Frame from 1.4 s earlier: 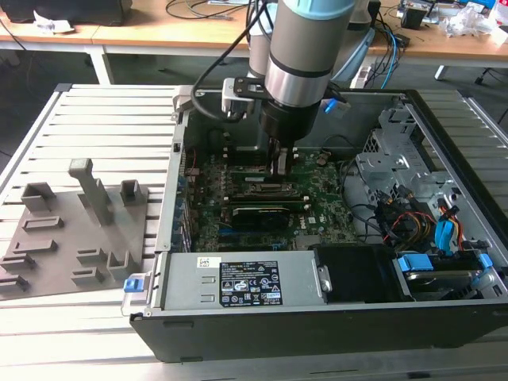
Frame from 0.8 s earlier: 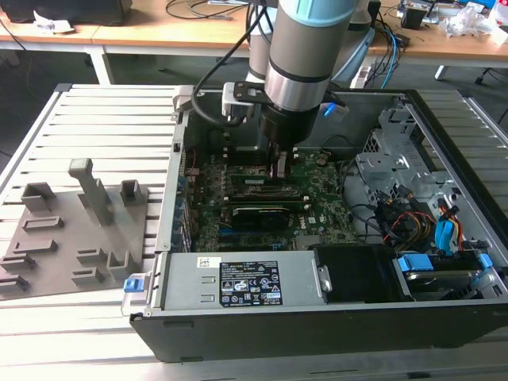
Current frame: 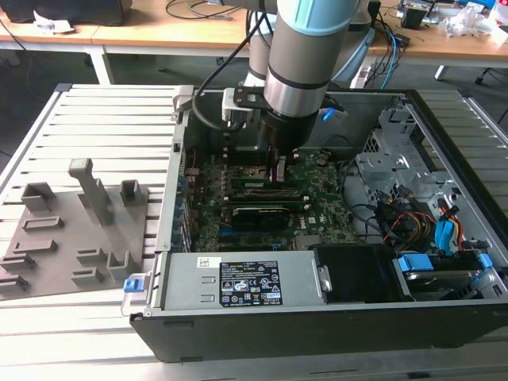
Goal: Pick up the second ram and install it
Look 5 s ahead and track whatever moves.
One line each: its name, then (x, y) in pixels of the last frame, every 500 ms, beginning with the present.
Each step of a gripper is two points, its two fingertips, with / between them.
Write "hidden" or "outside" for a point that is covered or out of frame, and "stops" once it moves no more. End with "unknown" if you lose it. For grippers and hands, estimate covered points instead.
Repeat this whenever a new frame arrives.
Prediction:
green RAM stick: (268, 183) (268, 185) (268, 187) (268, 189) (267, 191) stops
robot gripper: (275, 185)/(277, 180) (274, 187)/(277, 182) (274, 188)/(276, 183) (274, 190)/(276, 185) (273, 191)/(276, 187) (273, 193)/(275, 188) stops

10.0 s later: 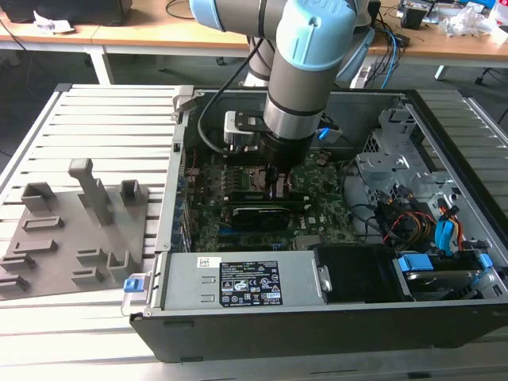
robot gripper: (274, 198)/(276, 194) (273, 189)/(277, 184) (273, 180)/(277, 174) (276, 176)/(281, 170) (285, 180)/(289, 174) (294, 184)/(298, 178) (302, 188)/(307, 183) (303, 192)/(307, 186) (304, 185)/(308, 180) (294, 184)/(299, 179) (283, 185)/(287, 179)

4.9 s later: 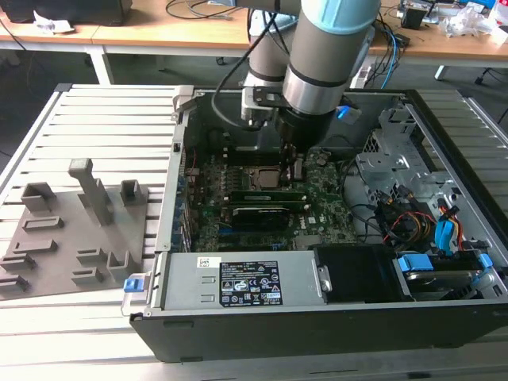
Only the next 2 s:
robot gripper: (285, 184)/(289, 179) (273, 187)/(277, 181) (262, 189)/(266, 184) (250, 192)/(254, 186) (241, 194)/(245, 188)

